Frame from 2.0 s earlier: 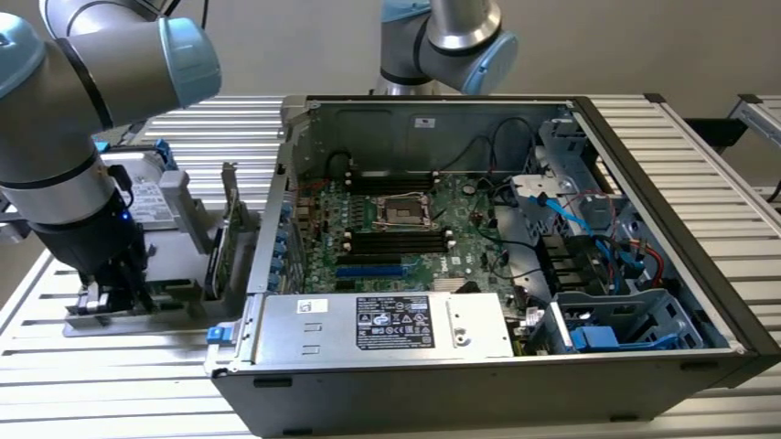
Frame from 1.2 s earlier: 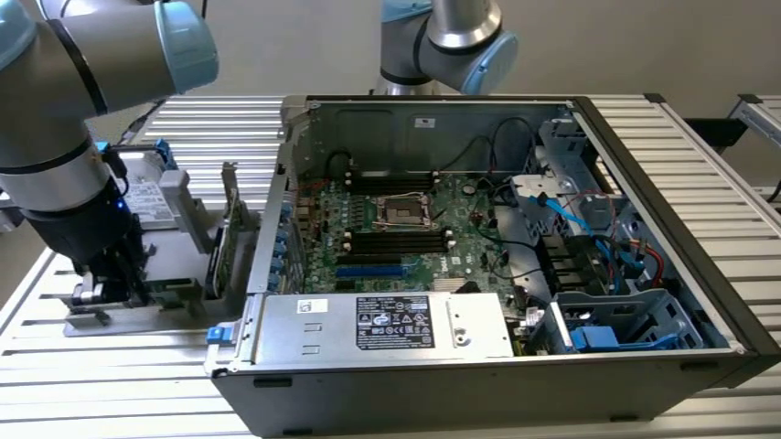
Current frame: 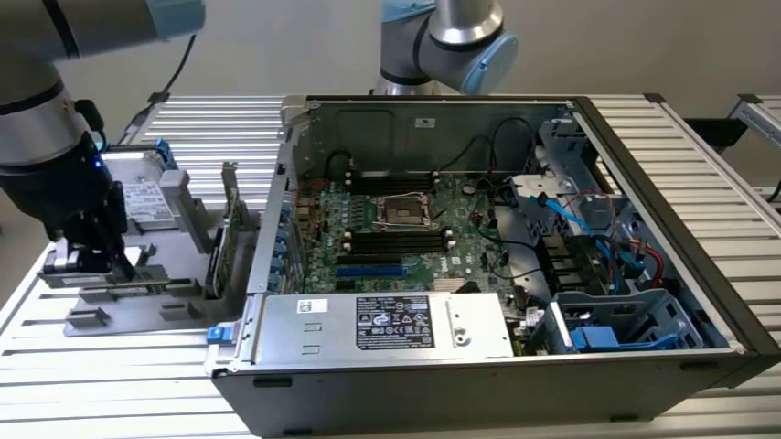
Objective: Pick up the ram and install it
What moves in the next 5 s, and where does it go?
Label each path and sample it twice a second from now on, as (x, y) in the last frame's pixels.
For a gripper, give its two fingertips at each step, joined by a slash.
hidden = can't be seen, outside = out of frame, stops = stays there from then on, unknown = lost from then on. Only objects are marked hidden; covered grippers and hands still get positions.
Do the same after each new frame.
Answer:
green RAM stick: (107, 274) (107, 263) (112, 251) (123, 239) (134, 227) (153, 221) (171, 215) (189, 209) (207, 202) (228, 199) (250, 197)
gripper: (122, 275)/(121, 278) (123, 263)/(122, 265) (132, 250)/(131, 253) (144, 238)/(142, 241) (157, 226)/(156, 229) (170, 214)/(169, 217) (185, 205)/(184, 207) (206, 202)/(205, 205) (227, 200)/(226, 203) (248, 200)/(247, 202) (269, 199)/(269, 201)

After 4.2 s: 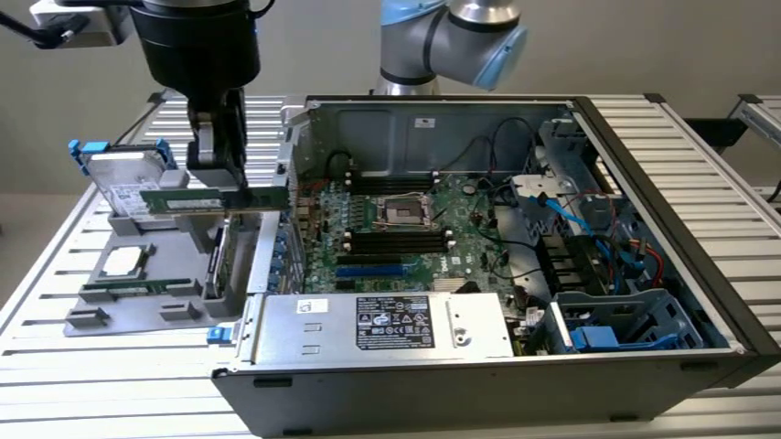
green RAM stick: (215, 200) (237, 198) (259, 196) (281, 194) (304, 192) (324, 189) (342, 186) (361, 182) (380, 179) (398, 177) (406, 180)
gripper: (235, 200)/(235, 203) (256, 199)/(256, 202) (278, 198)/(278, 201) (301, 197)/(301, 200) (323, 195)/(323, 198) (343, 192)/(344, 195) (362, 187)/(362, 190) (379, 183)/(380, 185) (395, 179)/(395, 181) (412, 177)/(413, 179) (421, 179)/(421, 181)

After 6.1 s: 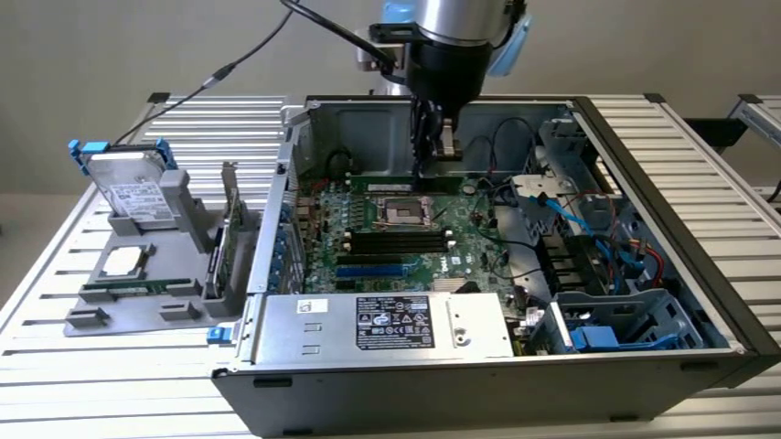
green RAM stick: (406, 185) (405, 185) (404, 186) (403, 186) (403, 187) (403, 189) (403, 191) (403, 194) (402, 201) (402, 207) (402, 214)
gripper: (420, 186)/(421, 188) (419, 185)/(419, 187) (417, 186)/(418, 188) (417, 187)/(418, 189) (417, 187)/(418, 189) (417, 187)/(418, 189) (417, 188)/(418, 190) (416, 193)/(417, 195) (414, 198)/(414, 200) (414, 206)/(414, 208) (415, 214)/(415, 216)

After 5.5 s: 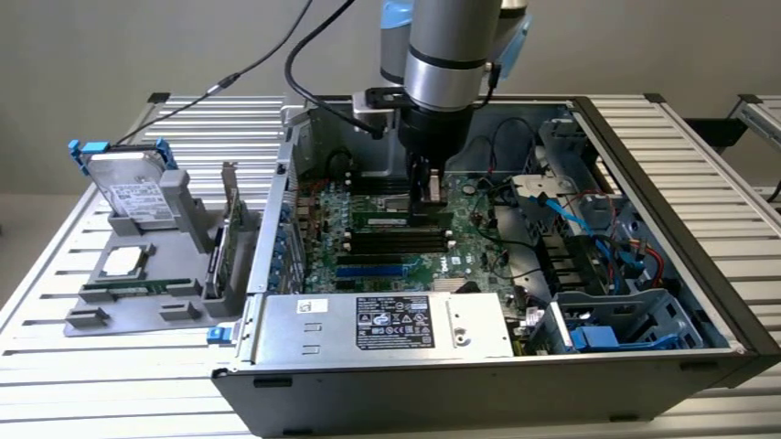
green RAM stick: (402, 221) (401, 225) (401, 229) (400, 233) stops
gripper: (415, 219)/(415, 221) (414, 224)/(415, 226) (414, 229)/(414, 231) (413, 233)/(414, 235) stops

